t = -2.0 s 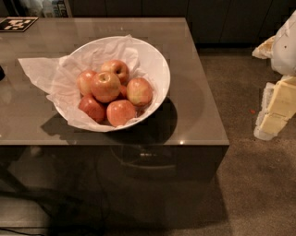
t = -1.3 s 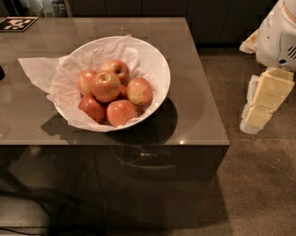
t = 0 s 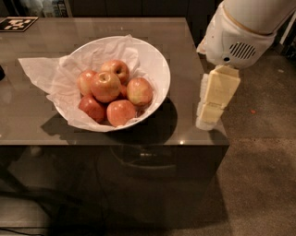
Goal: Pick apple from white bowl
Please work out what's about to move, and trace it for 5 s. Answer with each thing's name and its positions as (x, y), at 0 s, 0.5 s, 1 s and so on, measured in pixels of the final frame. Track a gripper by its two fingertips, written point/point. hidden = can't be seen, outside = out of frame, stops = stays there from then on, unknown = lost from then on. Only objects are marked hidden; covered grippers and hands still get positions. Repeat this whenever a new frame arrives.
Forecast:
robot gripper: (204, 125)/(198, 51) (188, 121)/(182, 48) (179, 117)/(173, 45) (166, 106)/(166, 38) (144, 90)/(150, 29) (141, 89)/(148, 31) (134, 92)/(142, 40) (127, 94)/(134, 46) (124, 95)/(133, 47) (117, 101)/(127, 50) (102, 111)/(113, 57)

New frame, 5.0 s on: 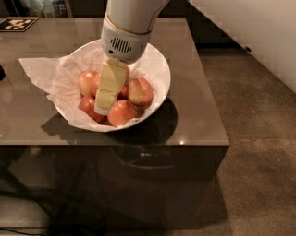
robot gripper: (102, 111)/(113, 57) (98, 106)/(111, 54) (94, 103)/(108, 53) (92, 101)/(105, 53) (94, 104)/(108, 58) (96, 106)/(111, 62) (96, 107)/(111, 64) (100, 105)/(112, 67) (102, 102)/(112, 70) (104, 99)/(111, 74) (105, 99)/(111, 75)

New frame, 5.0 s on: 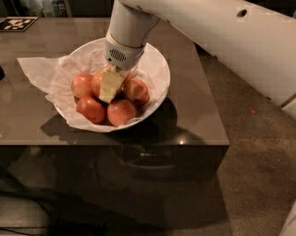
red-yellow apple: (107, 84) (104, 76) (101, 68) (105, 67) (112, 80) (113, 85) stops
robot gripper: (105, 99)/(111, 75) (102, 93)/(109, 69) (101, 85)/(108, 61) (105, 72)/(111, 55) (112, 54)/(115, 50) (113, 54)/(115, 50) (112, 54)/(115, 50) (110, 58)/(116, 47) (104, 70)/(120, 39) (100, 80)/(121, 35) (97, 86)/(119, 41)

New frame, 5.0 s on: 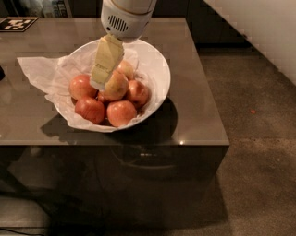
red-yellow apple: (114, 85) (114, 85) (114, 85) (114, 85) (114, 85) (114, 85) (113, 86) (113, 85) (115, 77) (116, 66) (113, 59)
robot gripper: (97, 86)/(119, 41) (96, 96)/(119, 53) (96, 104)/(121, 62) (94, 104)/(119, 62) (93, 103)/(117, 62) (94, 102)/(116, 65) (103, 96)/(116, 74) (102, 95)/(115, 74) (104, 88)/(117, 65) (104, 78)/(119, 55) (101, 72)/(117, 47)

